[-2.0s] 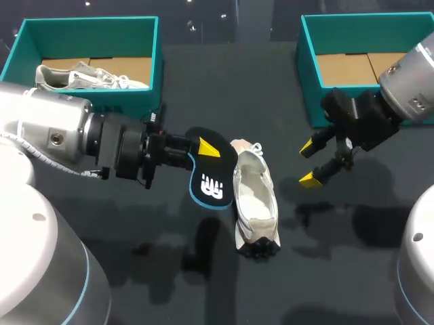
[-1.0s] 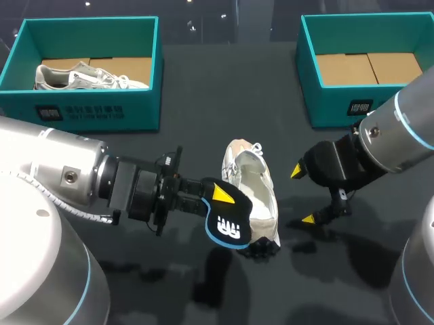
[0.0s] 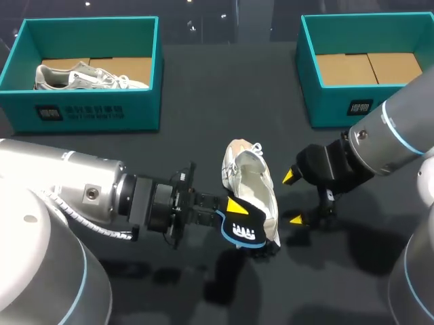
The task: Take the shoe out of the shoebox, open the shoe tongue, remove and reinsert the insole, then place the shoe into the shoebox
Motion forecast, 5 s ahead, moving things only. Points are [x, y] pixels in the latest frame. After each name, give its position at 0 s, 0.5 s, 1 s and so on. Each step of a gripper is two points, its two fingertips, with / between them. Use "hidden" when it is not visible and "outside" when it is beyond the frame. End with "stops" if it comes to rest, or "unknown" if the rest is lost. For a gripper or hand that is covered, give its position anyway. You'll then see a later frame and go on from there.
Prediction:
black insole with blue edge: [241, 221] [254, 219] [260, 220] [262, 220] [265, 217] [271, 217] [273, 215] [272, 216] [269, 217] [265, 217] [261, 215]
robot's left gripper: [246, 216]/[246, 219] [258, 215]/[258, 218] [265, 215]/[265, 218] [267, 215]/[267, 218] [269, 211]/[269, 214] [279, 207]/[279, 210] [281, 206]/[281, 209] [280, 206]/[280, 208] [275, 207]/[275, 210] [273, 208]/[273, 210] [268, 208]/[268, 210]
robot's right gripper: [294, 223]/[287, 188] [288, 226]/[282, 192] [284, 229]/[280, 195] [281, 228]/[278, 195] stops

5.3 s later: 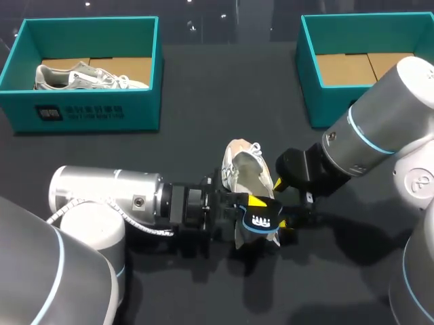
black insole with blue edge: [259, 214] [257, 212] [255, 208] [255, 202] [255, 200] [255, 202] [256, 202] [255, 198] [253, 194] stops
robot's left gripper: [266, 208]/[266, 211] [264, 208]/[264, 211] [261, 205]/[260, 207] [259, 199]/[259, 201] [262, 199]/[262, 201] [264, 194]/[264, 205] [268, 200]/[268, 209] [263, 202]/[263, 204] [260, 199]/[260, 201] [263, 192]/[263, 200] [264, 200]/[264, 204]

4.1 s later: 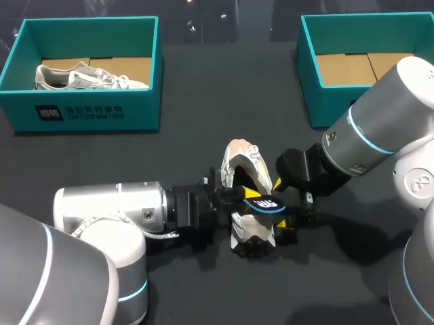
robot's left gripper: [260, 198]/[260, 200] [264, 192]/[265, 201] [263, 202]/[263, 205] [259, 199]/[259, 201] [264, 191]/[264, 201] [260, 201]/[259, 210] [257, 200]/[257, 202] [265, 195]/[264, 206] [260, 208]/[259, 210] [264, 202]/[263, 206] [265, 197]/[262, 212]

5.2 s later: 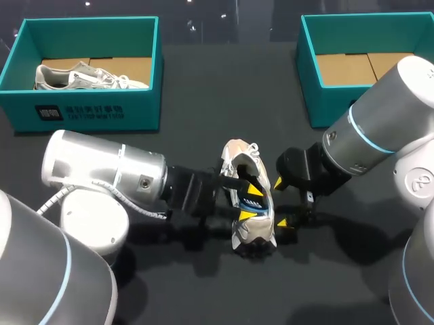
robot's left gripper: [261, 198]/[256, 213] [243, 196]/[237, 211] [220, 192]/[211, 207] [185, 188]/[183, 190] [174, 176]/[174, 176] [180, 160]/[180, 160] [188, 156]/[188, 156] [210, 171]/[210, 171] [230, 187]/[230, 187] [237, 189]/[237, 189] [244, 202]/[244, 202]
robot's right gripper: [281, 227]/[278, 193] [299, 221]/[296, 188] [326, 217]/[323, 183] [332, 216]/[328, 182] [332, 215]/[328, 181] [333, 215]/[328, 181] [333, 215]/[328, 181] [355, 209]/[350, 176] [362, 210]/[358, 177] stops

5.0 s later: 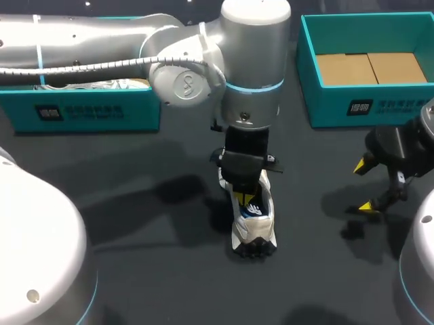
robot's left gripper: [244, 202]/[244, 202] [242, 212]/[241, 212] [255, 214]/[255, 214] [251, 225]/[250, 225] [261, 218]/[261, 218] [262, 226]/[262, 226] [264, 212]/[264, 212] [265, 213]/[265, 213] [263, 217]/[263, 217] [256, 216]/[256, 216] [262, 225]/[261, 225]

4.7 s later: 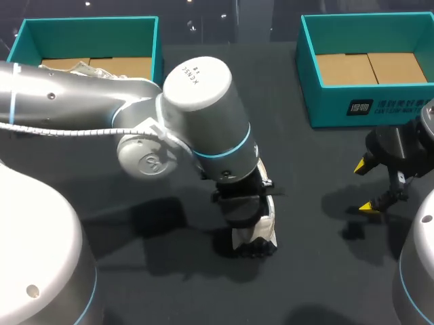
robot's left gripper: [258, 220]/[258, 220] [258, 223]/[258, 223] [256, 211]/[256, 211] [253, 196]/[252, 196] [259, 196]/[247, 196] [260, 190]/[240, 191] [260, 192]/[240, 194] [264, 187]/[236, 192] [268, 175]/[232, 183] [262, 160]/[228, 168] [252, 155]/[235, 160]

